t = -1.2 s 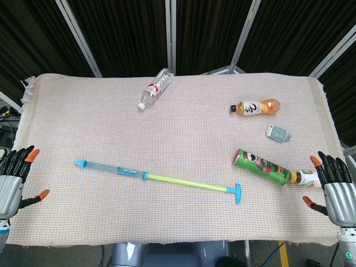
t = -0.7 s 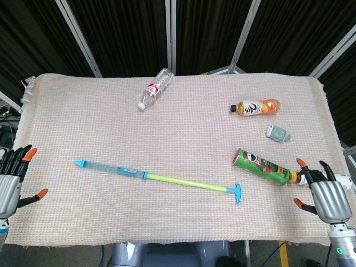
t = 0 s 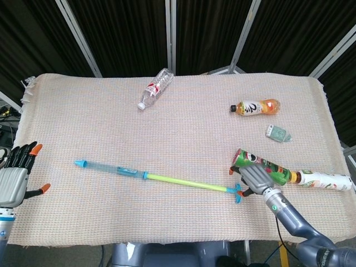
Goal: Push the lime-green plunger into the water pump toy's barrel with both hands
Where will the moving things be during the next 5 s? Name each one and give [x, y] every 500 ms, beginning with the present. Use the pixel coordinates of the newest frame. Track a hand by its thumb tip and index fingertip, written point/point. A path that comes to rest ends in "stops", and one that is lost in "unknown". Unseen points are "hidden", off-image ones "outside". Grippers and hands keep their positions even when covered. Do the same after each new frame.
blue and lime-green water pump toy: [157, 177] [157, 177] [158, 178] [158, 179] [158, 179] [159, 179] [159, 179] [160, 179] [160, 174] [161, 169] [162, 167]
left robot hand: [50, 185]/[41, 145] [50, 184]/[43, 145] [51, 184]/[43, 145] [55, 180]/[50, 142] [72, 174]/[74, 147] [86, 175]/[91, 156] [92, 175]/[97, 162] [96, 174]/[99, 165] [96, 170]/[99, 161] [107, 166]/[110, 157] [121, 167]/[124, 158]
right robot hand: [238, 192]/[230, 174] [231, 194]/[228, 183] [231, 195]/[229, 187] [232, 194]/[230, 186] [233, 192]/[231, 185] [235, 190]/[232, 184] [235, 190]/[233, 184] [235, 190]/[233, 183] [233, 187]/[231, 180] [223, 180]/[221, 173] [210, 176]/[208, 170]

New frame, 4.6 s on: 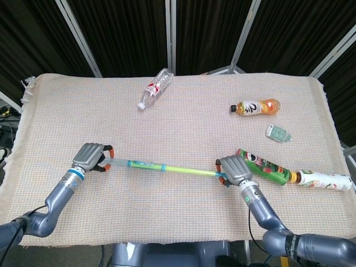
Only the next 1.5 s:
blue and lime-green water pump toy: [161, 168] [162, 166] [162, 166] [166, 177]
left robot hand: [110, 166]/[112, 156] [124, 167]/[127, 158] [129, 166]/[132, 158] [113, 167]/[118, 133]
right robot hand: [220, 178]/[219, 171] [207, 176]/[205, 169] [204, 175]/[203, 168] [217, 179]/[205, 144]

